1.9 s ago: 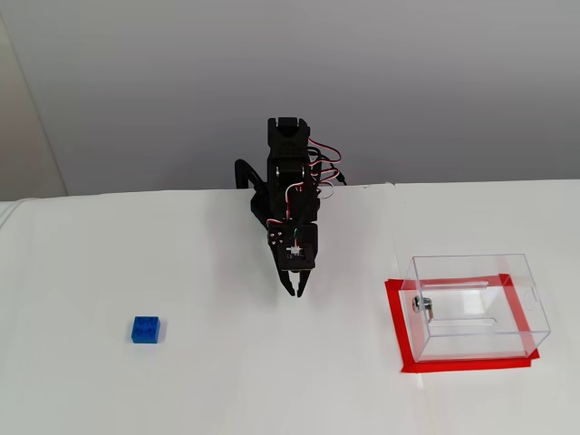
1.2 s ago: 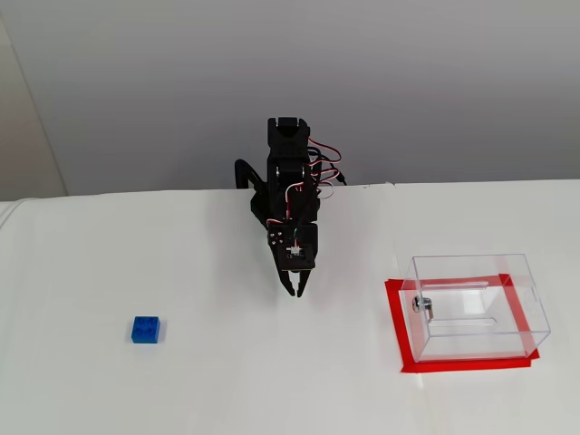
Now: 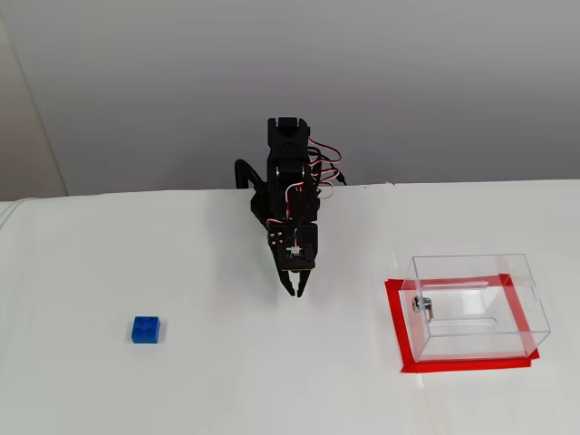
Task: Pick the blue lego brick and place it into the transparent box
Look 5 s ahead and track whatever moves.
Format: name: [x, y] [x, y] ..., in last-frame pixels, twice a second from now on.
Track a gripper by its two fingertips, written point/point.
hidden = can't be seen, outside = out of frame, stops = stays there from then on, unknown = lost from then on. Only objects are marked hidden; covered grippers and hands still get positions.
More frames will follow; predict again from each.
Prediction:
black robot gripper: [293, 295]/[299, 296] [293, 295]/[299, 296] [293, 295]/[299, 296] [293, 295]/[299, 296] [293, 295]/[299, 296] [293, 295]/[299, 296] [293, 295]/[299, 296] [293, 293]/[299, 295] [298, 279]/[304, 280] [293, 277]/[300, 279] [263, 284]/[270, 287]

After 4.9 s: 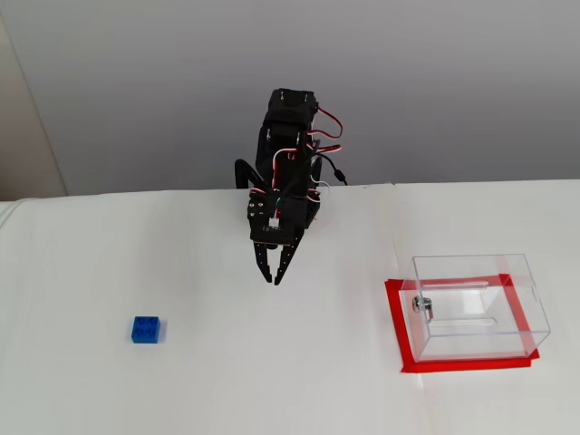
black robot gripper: [269, 282]/[276, 285] [240, 294]/[247, 297] [211, 306]/[217, 310] [184, 315]/[189, 320] [165, 314]/[168, 318] [146, 313]/[148, 317] [133, 312]/[133, 319] [134, 315]/[135, 330] [136, 316]/[136, 340] [137, 317]/[135, 350] [140, 319]/[139, 349]

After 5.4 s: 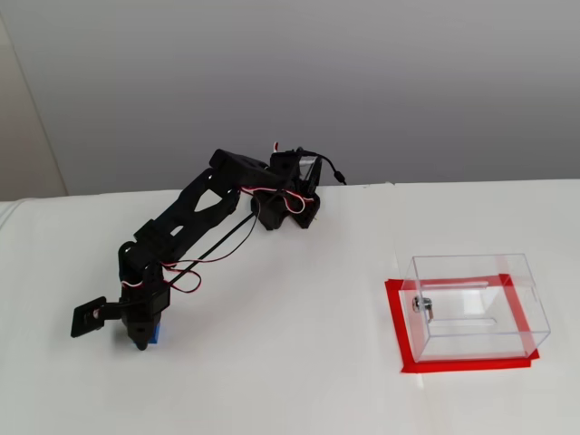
blue lego brick: [146, 330] [146, 328] [147, 334] [142, 332] [152, 309] [182, 289] [246, 290] [346, 271] [433, 249] [477, 256] [495, 269]
black robot gripper: [142, 320]/[141, 349] [135, 320]/[135, 343] [137, 330]/[139, 350] [129, 328]/[133, 347] [135, 305]/[146, 323] [161, 289]/[179, 302] [224, 296]/[253, 302] [328, 284]/[361, 277] [421, 267]/[451, 248] [469, 275]/[493, 253] [490, 287]/[511, 265]

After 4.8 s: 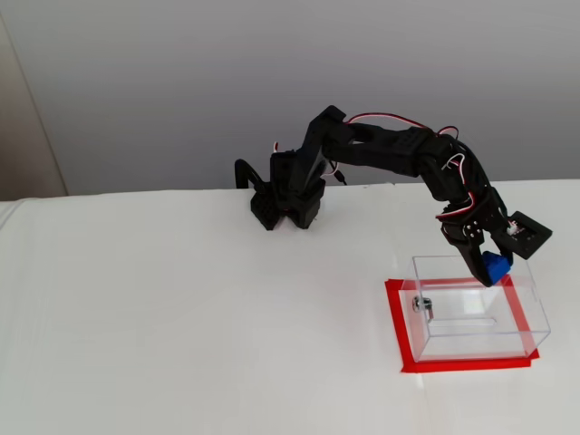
blue lego brick: [494, 267] [497, 271] [477, 311] [461, 341] stops
black robot gripper: [488, 285]/[510, 264] [491, 290]/[513, 268] [482, 297]/[513, 269] [475, 301]/[513, 269] [473, 294]/[502, 270] [469, 275]/[474, 272] [355, 285]/[363, 285] [320, 285]/[327, 285] [302, 287]/[309, 289] [301, 295]/[307, 297] [298, 295]/[304, 297]

